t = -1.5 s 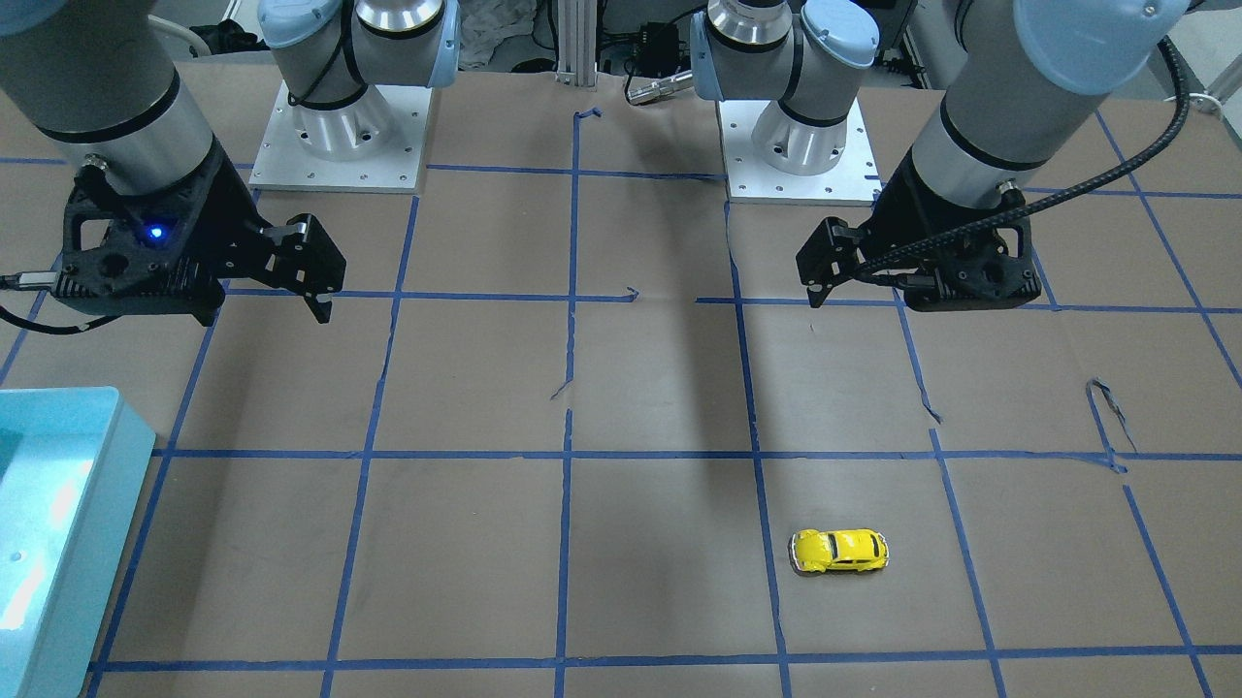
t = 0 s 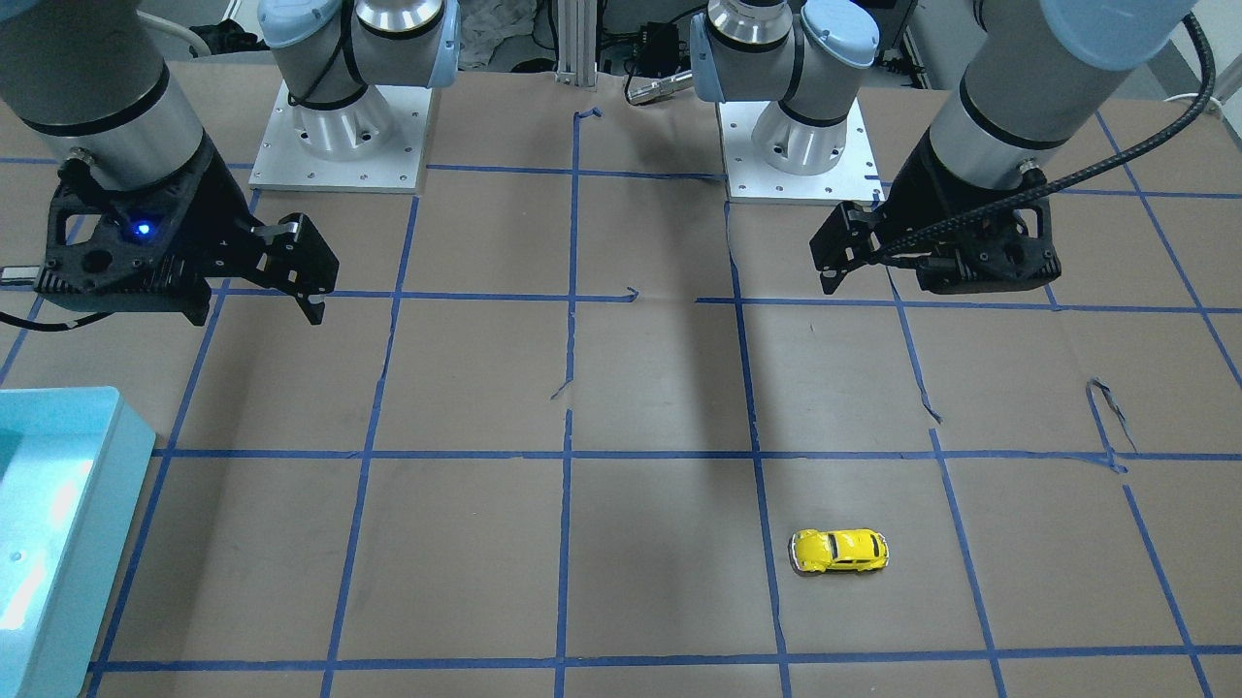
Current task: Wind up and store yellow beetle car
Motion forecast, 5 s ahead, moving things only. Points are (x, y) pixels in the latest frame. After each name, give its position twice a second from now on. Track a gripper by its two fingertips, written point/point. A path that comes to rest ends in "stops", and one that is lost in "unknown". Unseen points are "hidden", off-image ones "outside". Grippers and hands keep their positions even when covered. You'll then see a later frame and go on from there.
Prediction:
yellow beetle toy car: (838, 551) (838, 551) (838, 551) (838, 551) (838, 551) (838, 551) (838, 551) (838, 551) (838, 551) (838, 551) (806, 550)
robot's left gripper: (915, 282)/(828, 287) (918, 281)/(830, 286) (920, 281)/(833, 286) (921, 281)/(834, 287) (949, 294)/(865, 302) (962, 346)/(888, 367) (937, 396)/(901, 449) (906, 427)/(904, 497) (876, 470)/(884, 541) (853, 500)/(863, 570) (846, 505)/(856, 572)
robot's right gripper: (316, 315)/(210, 316) (308, 315)/(200, 315) (301, 323)/(191, 322) (301, 326)/(191, 325) stops

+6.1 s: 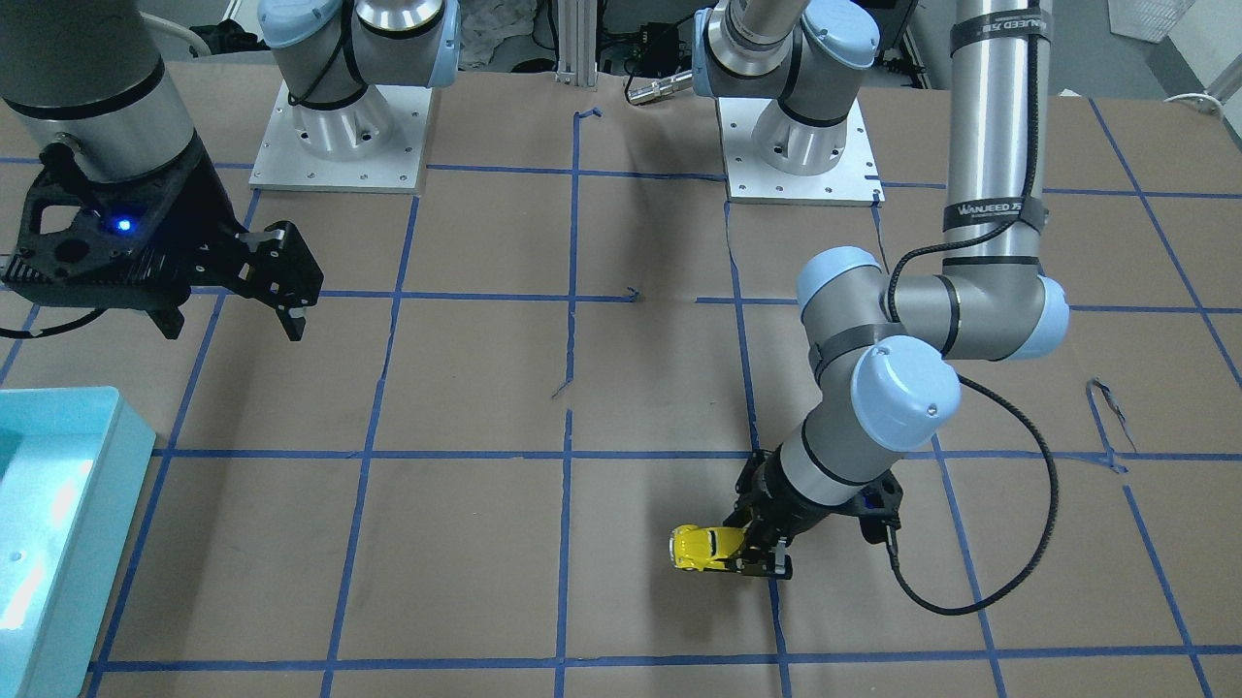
yellow beetle toy car: (718, 549) (712, 550) (706, 552) (741, 557) (788, 563) (835, 568) (895, 569) (826, 574) (666, 583) (506, 593) (348, 606)
robot's left gripper: (733, 529)/(736, 563) (694, 520)/(693, 552) (706, 529)/(704, 561) (745, 547)/(746, 581) (784, 551)/(785, 585) (842, 554)/(845, 587) (902, 552)/(908, 585) (950, 545)/(963, 585) (951, 527)/(975, 600) (979, 511)/(974, 578) (1038, 465)/(987, 511)

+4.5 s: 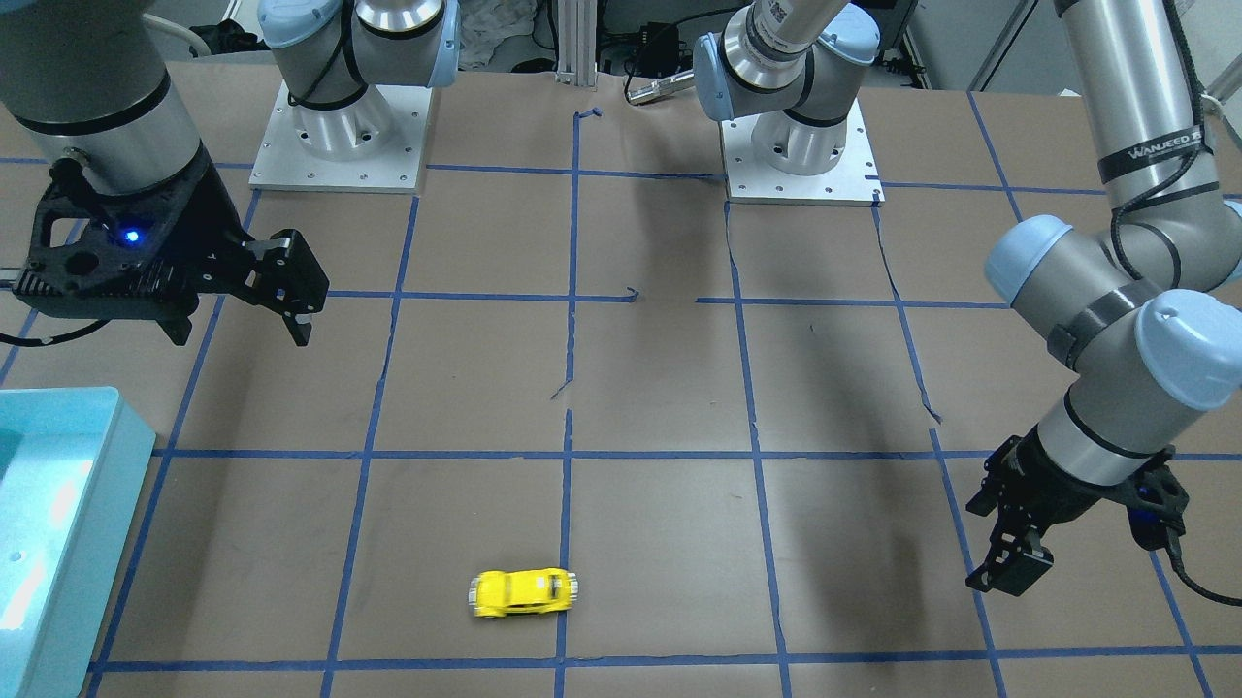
yellow beetle toy car: (522, 591) (364, 604) (206, 617) (171, 620) (171, 620) (173, 620) (176, 620) (174, 617) (168, 612) (163, 607) (130, 595)
robot's left gripper: (973, 514)/(973, 583) (1034, 473)/(986, 521) (1052, 408)/(975, 435) (982, 350)/(889, 356) (922, 321)/(833, 319) (898, 303)/(810, 299) (912, 291)/(822, 287) stops
robot's right gripper: (301, 336)/(191, 335) (302, 337)/(192, 336) (303, 341)/(195, 342) (267, 359)/(157, 389) (199, 436)/(108, 509) (169, 508)/(121, 598) (172, 536)/(141, 622) (174, 558)/(149, 641) (182, 568)/(162, 649) (178, 586)/(167, 626) (157, 573)/(138, 616)

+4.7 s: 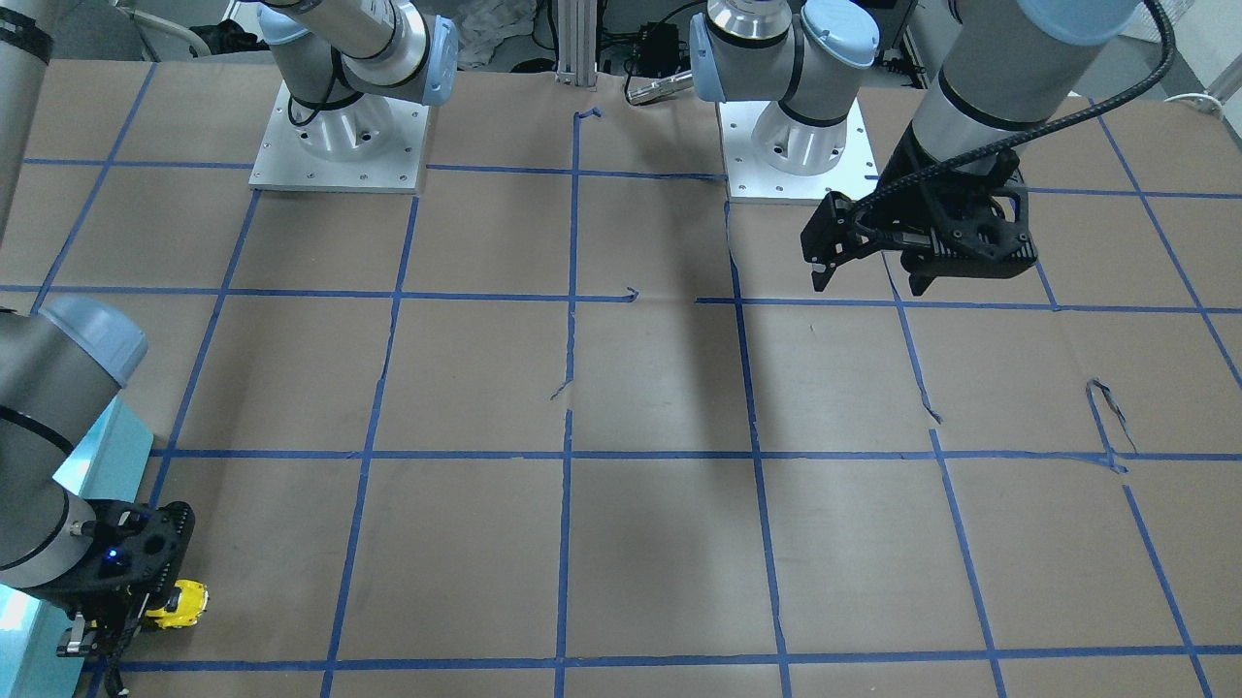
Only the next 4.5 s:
yellow beetle toy car: (161, 605) (103, 587) (45, 569) (0, 558) (3, 572) (5, 587) stops
robot's right gripper: (166, 582)/(152, 624) (127, 560)/(103, 604) outside outside outside outside (15, 468)/outside (116, 428)/(29, 512) (229, 434)/(132, 508) (343, 386)/(235, 427)

